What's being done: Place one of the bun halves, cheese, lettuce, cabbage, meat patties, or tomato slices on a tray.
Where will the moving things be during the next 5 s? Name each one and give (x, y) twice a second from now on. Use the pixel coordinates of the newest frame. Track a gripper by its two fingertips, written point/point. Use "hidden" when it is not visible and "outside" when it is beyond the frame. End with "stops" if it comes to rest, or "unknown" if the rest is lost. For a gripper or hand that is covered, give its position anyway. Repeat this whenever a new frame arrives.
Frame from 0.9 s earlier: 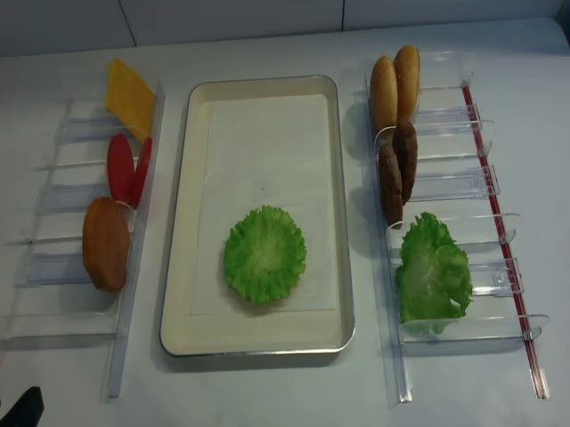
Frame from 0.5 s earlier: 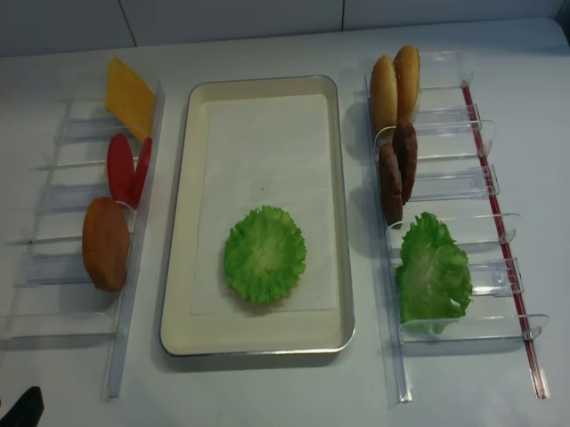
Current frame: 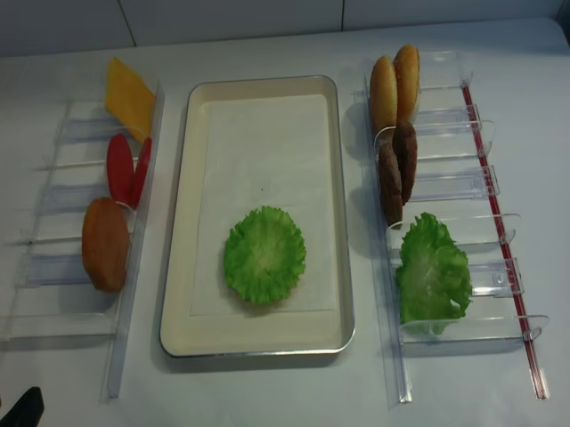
red tomato slice: (141, 173) (141, 173) (141, 173) (141, 173) (140, 166) (139, 139) (146, 146) (206, 220) (258, 245) (268, 246) (269, 249)
black robot gripper: (0, 393)/(37, 388) (67, 314)/(65, 363) (72, 222)/(98, 214) (105, 167)/(136, 171) (128, 154)/(154, 160) (130, 129)/(141, 132) (136, 137)/(143, 137) (195, 208)/(197, 214) (247, 233)/(245, 242) (257, 234)/(255, 243) (259, 237)/(256, 246)

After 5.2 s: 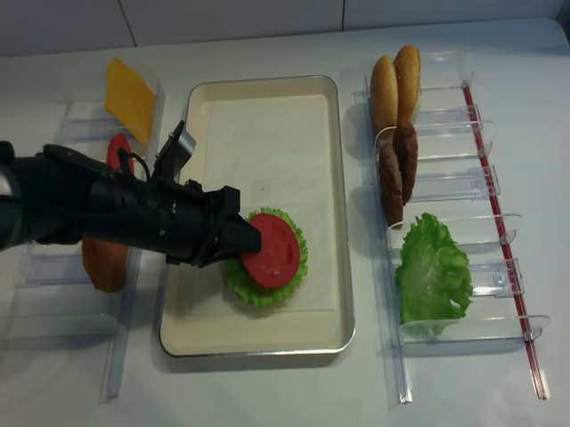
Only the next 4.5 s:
black robot gripper: (259, 238)/(256, 247) (253, 239)/(246, 251) (233, 242)/(224, 257) (171, 253)/(165, 271) (108, 264)/(105, 284) (52, 294)/(52, 314) (22, 385)/(32, 393) (13, 387)/(45, 400) (6, 384)/(38, 393) (2, 383)/(34, 389)

